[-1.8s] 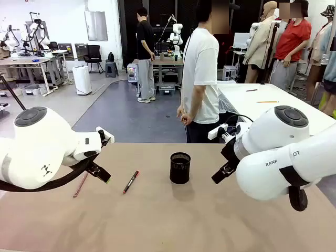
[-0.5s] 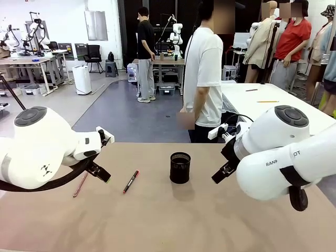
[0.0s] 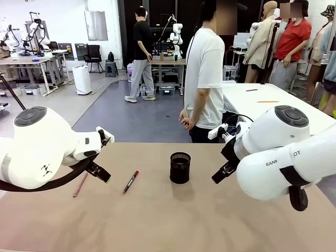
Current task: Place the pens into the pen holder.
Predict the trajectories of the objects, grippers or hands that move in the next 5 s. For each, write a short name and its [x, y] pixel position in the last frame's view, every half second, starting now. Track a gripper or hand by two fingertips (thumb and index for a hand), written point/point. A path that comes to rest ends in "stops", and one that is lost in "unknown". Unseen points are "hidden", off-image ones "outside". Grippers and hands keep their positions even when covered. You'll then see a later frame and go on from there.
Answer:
hand on the left: [181, 122]/[184, 126] [182, 123]/[185, 127] [184, 124]/[187, 127] [185, 124]/[187, 128] [184, 124]/[187, 128] [185, 124]/[187, 128] [185, 124]/[188, 127] [188, 129]/[191, 131] [209, 132]/[208, 135] [217, 133]/[215, 136] [212, 134]/[209, 135]
hand on the right: [183, 117]/[179, 120] [184, 118]/[181, 121] [185, 118]/[182, 122] [186, 118]/[183, 122] [185, 118]/[182, 122] [186, 118]/[183, 122] [186, 118]/[183, 121] [187, 120]/[186, 124] outside [240, 80]/[243, 82] [246, 80]/[250, 81]
robot's left gripper: [107, 181]/[91, 170] [111, 186]/[95, 174] [113, 179]/[100, 169] [93, 153]/[84, 143] [73, 134]/[65, 124] [65, 127]/[58, 118] [66, 126]/[58, 118] [66, 125]/[58, 117] [66, 125]/[58, 117] [66, 125]/[58, 117] [65, 130]/[55, 122]
robot's right gripper: [231, 169]/[214, 182] [226, 173]/[209, 186] [216, 178]/[201, 189] [226, 150]/[216, 160] [247, 126]/[241, 138] [267, 121]/[262, 132] [266, 118]/[260, 127] [268, 120]/[262, 130] stops

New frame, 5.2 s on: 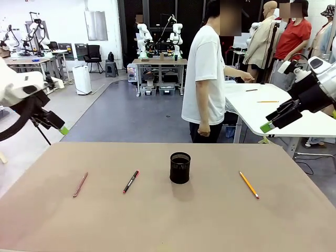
pink pen: [80, 185] [80, 185] [80, 185] [80, 185] [80, 185] [80, 185] [80, 185] [80, 185] [80, 185] [81, 181] [90, 169]
pink pen: [251, 90] [253, 87] [258, 75] [249, 80] [240, 84] [242, 88] [244, 88] [245, 87] [242, 86] [238, 83] [237, 82]
yellow pencil: [268, 102] [268, 102] [268, 102] [268, 102] [268, 102] [268, 102] [261, 96] [252, 88] [241, 87] [236, 85] [235, 83]
hand on the left: [209, 134]/[206, 135] [205, 132]/[202, 134] [211, 126]/[209, 128] [227, 104]/[225, 107] [242, 83]/[242, 86] [243, 87]/[244, 90] [246, 87]/[246, 90] [248, 86]/[249, 89] [245, 85]/[246, 87] [259, 94]/[260, 97] [262, 97]/[264, 100]
hand on the right: [250, 80]/[254, 81] [251, 84]/[256, 85] [256, 75]/[258, 77] [247, 78]/[250, 80] [239, 82]/[242, 84] [256, 93]/[261, 94] [255, 90]/[259, 91] [249, 84]/[252, 86] [241, 82]/[244, 84] [238, 82]/[240, 84] [237, 81]/[239, 83]
robot's left gripper: [65, 133]/[50, 127] [72, 142]/[51, 139] [81, 162]/[61, 159] [85, 172]/[65, 168] [85, 172]/[65, 169] [89, 173]/[70, 171] [90, 177]/[70, 175] [89, 179]/[74, 178] [85, 179]/[81, 179] [84, 179]/[81, 179] [98, 153]/[96, 154]

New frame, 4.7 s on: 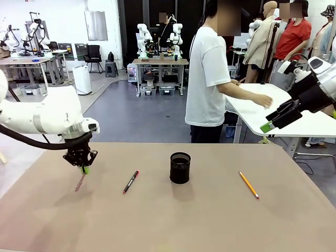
pink pen: [82, 179] [96, 162] [109, 145] [119, 132] [123, 132] [132, 119] [144, 113] [152, 110] [139, 111] [120, 113] [107, 112]
pink pen: [238, 82] [237, 81] [236, 81] [234, 80] [235, 79] [236, 82] [222, 88] [203, 94] [179, 102] [171, 129] [175, 159]
yellow pencil: [236, 83] [235, 83] [234, 82] [232, 82] [233, 82] [234, 85] [221, 90] [207, 97] [207, 104] [215, 107] [222, 109]
black pen: hidden hidden hidden [231, 82] [231, 82] [233, 84] [222, 88] [209, 95] [207, 104] [215, 108] [221, 110]
hand on the left: [270, 100]/[272, 104] [257, 94]/[259, 97] [244, 88]/[245, 91] [230, 92]/[230, 95] [222, 116]/[221, 120] [224, 114]/[223, 118] [216, 103]/[216, 106] [203, 93]/[203, 97] [175, 98]/[176, 101] [167, 121]/[168, 125] [177, 144]/[176, 149]
hand on the right: [237, 82]/[239, 84] [236, 81]/[238, 83] [235, 80]/[238, 82] [234, 78]/[236, 81] [235, 78]/[237, 81] [237, 80]/[239, 83] [224, 87]/[224, 91] [210, 96]/[208, 101] [206, 103]/[203, 107] [214, 105]/[211, 110] [221, 107]/[218, 112]
robot's left gripper: [87, 173]/[85, 173] [105, 142]/[103, 142] [122, 126]/[120, 125] [124, 124]/[123, 123] [126, 125]/[125, 124] [135, 109]/[135, 108] [156, 104]/[155, 103] [157, 104]/[156, 102] [143, 104]/[142, 103] [119, 106]/[118, 105] [112, 105]/[111, 104]

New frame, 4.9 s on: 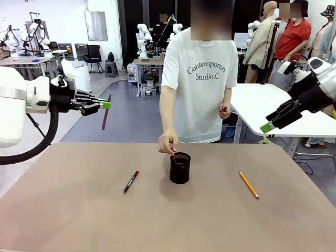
pink pen: [175, 158] [176, 162] [177, 164] stops
yellow pencil: [224, 109] [211, 109] [199, 113] [189, 131] [180, 149] [174, 160] stops
black pen: [224, 110] [212, 110] [203, 110] [208, 113] [213, 116] [207, 119] [194, 121] hidden hidden hidden hidden
hand on the left: [174, 149]/[173, 154] [188, 126]/[189, 130] [196, 110]/[198, 113] [184, 123]/[183, 127] [171, 136]/[168, 140] [176, 134]/[173, 138] [191, 121]/[191, 125] [187, 124]/[187, 128] [182, 128]/[183, 131] [166, 131]/[165, 134] [166, 137]/[163, 140]
hand on the right: [223, 107]/[220, 112] [211, 108]/[209, 113] [203, 109]/[201, 114] [208, 111]/[205, 116] [212, 114]/[210, 118] [208, 117]/[205, 121] [196, 119]/[195, 123] outside outside [225, 140]/[223, 143] [226, 140]/[224, 143]

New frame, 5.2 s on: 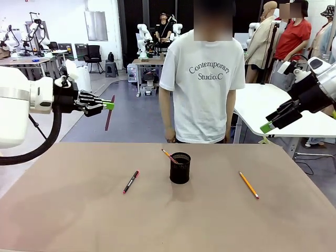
pink pen: [110, 113] [110, 113] [127, 113] [158, 119] [171, 120] [179, 123] [180, 136] [183, 143] [184, 151] [182, 160] [181, 167]
hand on the left: [175, 140]/[172, 143] [168, 134]/[167, 137] outside outside outside outside outside outside outside outside outside
hand on the right: [226, 140]/[225, 143] [221, 140]/[220, 143] outside outside outside outside outside outside [211, 142]/[211, 146] stops
robot's left gripper: [113, 106]/[112, 104] [113, 106]/[112, 104] [129, 105]/[128, 104] [162, 112]/[161, 111] [182, 115]/[181, 114] [181, 116]/[180, 114] [182, 131]/[181, 129] [185, 138]/[184, 137] [187, 143]/[187, 140] [186, 148]/[185, 138] [184, 150]/[182, 136]

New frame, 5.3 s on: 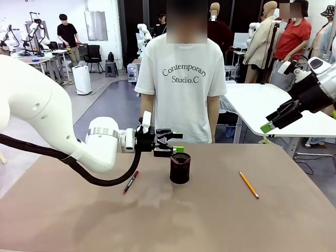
robot's left gripper: [184, 150]/[183, 136] [181, 151]/[181, 137] [162, 147]/[162, 134] [153, 145]/[151, 134] [139, 159]/[135, 147] [138, 165]/[131, 154] [141, 163]/[131, 152] [140, 164]/[131, 153] [136, 173]/[128, 163] [135, 179]/[125, 171] [138, 179]/[126, 170]

